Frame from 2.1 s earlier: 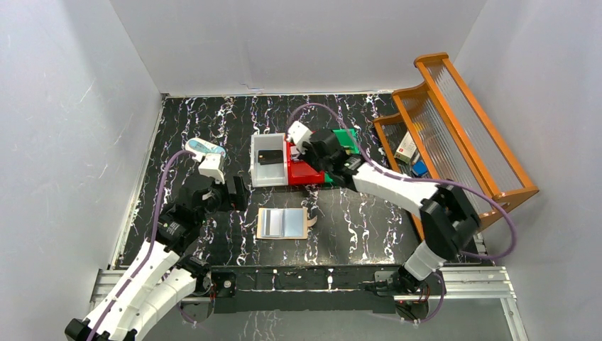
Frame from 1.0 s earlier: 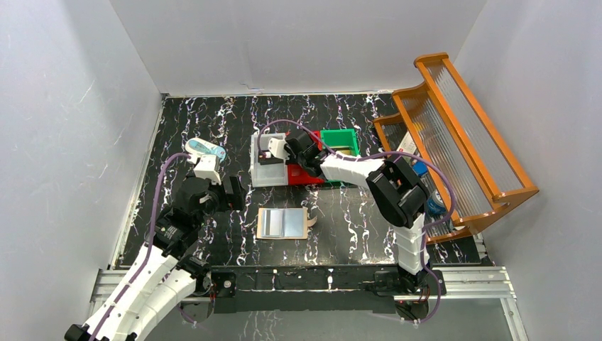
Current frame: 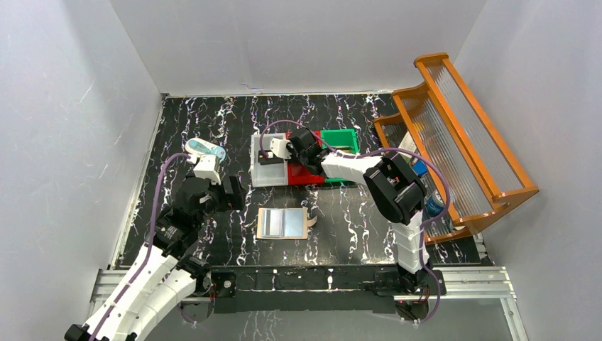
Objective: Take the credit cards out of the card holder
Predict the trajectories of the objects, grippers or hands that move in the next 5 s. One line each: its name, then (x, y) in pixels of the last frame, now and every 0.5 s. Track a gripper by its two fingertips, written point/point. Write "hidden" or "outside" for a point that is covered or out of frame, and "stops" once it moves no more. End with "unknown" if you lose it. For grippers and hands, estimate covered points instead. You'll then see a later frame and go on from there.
robot's right gripper: (306, 151)/(307, 146) (304, 154)/(307, 144) (304, 151)/(308, 139) (293, 142)/(303, 137) (293, 169)/(302, 168) (296, 165)/(305, 164) (298, 160)/(308, 159) (294, 157)/(307, 157) (287, 171)/(301, 170) (273, 210)/(287, 210) (273, 222)/(282, 222)

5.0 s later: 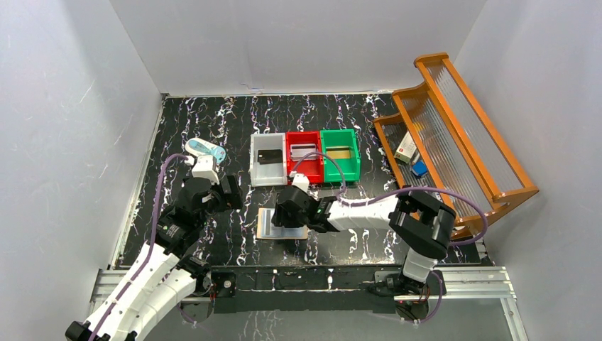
robot's left gripper: (213, 190)/(242, 189) (237, 197)/(255, 199) (258, 219)/(270, 217) (266, 221)/(272, 220) (267, 225)/(273, 224) (267, 225)/(273, 224) (265, 227)/(272, 226) (266, 228)/(271, 227) (262, 228)/(266, 228) (264, 224)/(268, 224) (276, 226)/(282, 225)
robot's right gripper: (273, 219)/(284, 220) (277, 221)/(282, 223) (281, 222)/(284, 224) (280, 223)/(283, 224) (280, 223)/(283, 225) (282, 225)/(282, 225) (286, 226)/(286, 226) (283, 226)/(284, 227) (286, 227)/(286, 227) stops

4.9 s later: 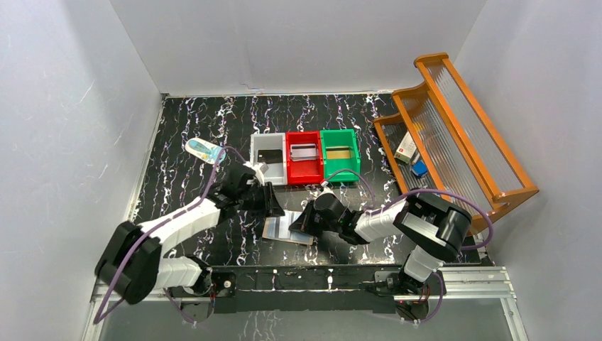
robot's left gripper: (279, 215)/(284, 214) (278, 226)/(282, 225) (278, 226)/(282, 225) (277, 226)/(281, 225) (277, 226)/(281, 226) (269, 226)/(273, 225) (271, 225)/(273, 225) (274, 224)/(276, 224) (274, 224)/(275, 224) (272, 225)/(272, 225) (265, 225)/(274, 225)

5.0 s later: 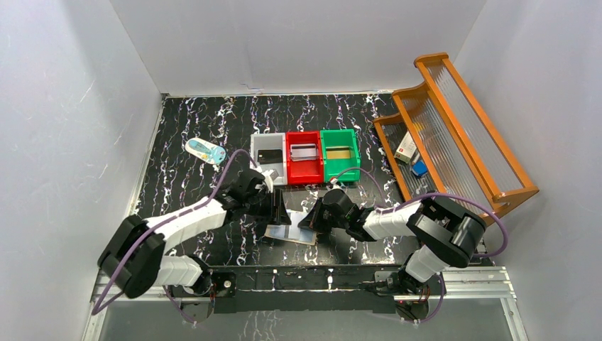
second silver credit card with black stripe: (293, 225) (293, 225) (293, 225) (297, 223) (298, 223) (298, 224) (299, 224) (303, 223) (312, 213) (321, 195) (307, 163)
robot's left gripper: (281, 223)/(290, 222) (282, 229)/(289, 229) (282, 229)/(287, 229) (281, 228)/(288, 229) (284, 218)/(294, 219) (289, 225)/(296, 226) (290, 226)/(295, 226) (284, 225)/(291, 226) (261, 204)/(283, 207) (210, 192)/(240, 188) (205, 195)/(234, 188)
robot's right gripper: (300, 224)/(300, 224) (299, 224)/(302, 225) (296, 224)/(298, 225) (304, 221)/(304, 221) (305, 223)/(305, 223) (304, 222)/(306, 223) (301, 224)/(302, 225) (306, 222)/(306, 222) (317, 212)/(317, 212) (322, 191)/(322, 191) (309, 165)/(309, 165)

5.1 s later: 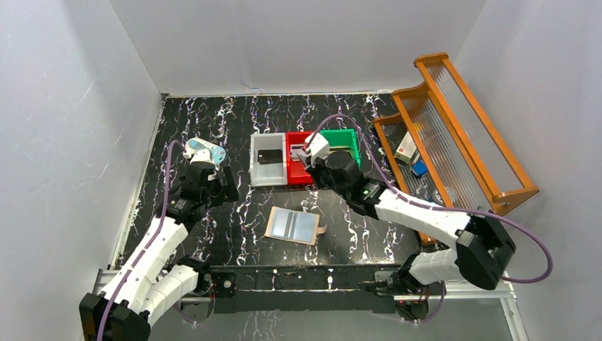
robot's right gripper: (308, 166)/(308, 166) (307, 161)/(307, 161) (308, 155)/(308, 155) (306, 149)/(306, 149) (306, 149)/(306, 149) (305, 152)/(307, 147) (306, 148)/(309, 140) (300, 149)/(311, 143) (285, 201)/(301, 200) (272, 221)/(291, 220) (274, 220)/(292, 219)

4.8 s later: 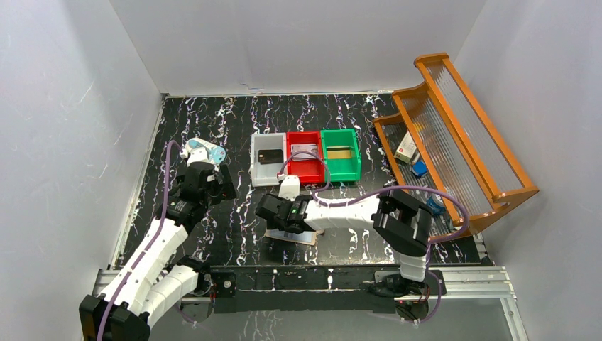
tan card holder with clear sleeves: (292, 226) (288, 225) (286, 224) (285, 224) (284, 223) (284, 222) (284, 222) (284, 222) (280, 221) (275, 219) (273, 219)
robot's right gripper: (274, 221)/(293, 220) (274, 220)/(291, 219) (278, 218)/(286, 219) (266, 218)/(285, 217) (266, 219)/(284, 217) (265, 219)/(284, 217) (264, 219)/(284, 217) (267, 219)/(284, 217) (268, 218)/(284, 218) (259, 215)/(274, 216) (257, 215)/(274, 216)

